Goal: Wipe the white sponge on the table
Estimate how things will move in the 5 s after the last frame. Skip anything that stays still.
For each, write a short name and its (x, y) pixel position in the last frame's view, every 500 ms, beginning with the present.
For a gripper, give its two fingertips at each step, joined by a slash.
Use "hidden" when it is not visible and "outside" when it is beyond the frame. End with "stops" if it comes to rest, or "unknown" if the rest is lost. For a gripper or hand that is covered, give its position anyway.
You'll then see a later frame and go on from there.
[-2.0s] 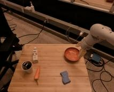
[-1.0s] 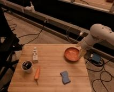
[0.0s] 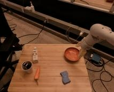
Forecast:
robot's right gripper: (78, 57)/(77, 47) (79, 57)/(76, 47) (79, 63)/(74, 53) (76, 66)/(71, 56) (74, 73)/(69, 62) (74, 72)/(69, 62) (70, 74)/(65, 64) (66, 76)/(61, 66) (66, 78)/(61, 69) (65, 76)/(63, 72) (64, 71)/(63, 71)

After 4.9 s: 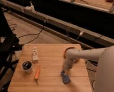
blue-gray sponge: (66, 78) (61, 74) (63, 78) (69, 78) (68, 70) (60, 72) (60, 81) (68, 82) (66, 80) (60, 78) (56, 76)
robot's right gripper: (64, 72)/(64, 72) (60, 68)/(59, 68) (61, 72)/(60, 71) (68, 72)/(67, 71) (66, 65)/(66, 64) (57, 65)/(57, 65) (58, 75)/(57, 74) (67, 76)/(67, 76) (68, 69)/(68, 68) (58, 65)/(58, 65) (54, 71)/(53, 71)

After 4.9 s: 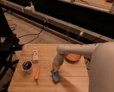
blue-gray sponge: (56, 76) (58, 75) (61, 73) (64, 72) (65, 75) (67, 79) (67, 75) (63, 71) (59, 76) (63, 81) (66, 77)
robot's right gripper: (54, 70)/(53, 70) (59, 75)/(59, 75) (67, 71)/(67, 70) (62, 67)/(62, 66) (56, 70)/(56, 69) (62, 75)/(61, 74) (68, 69)/(67, 68) (62, 64)/(61, 64) (55, 70)/(54, 69) (62, 76)/(61, 75) (70, 70)/(69, 70)

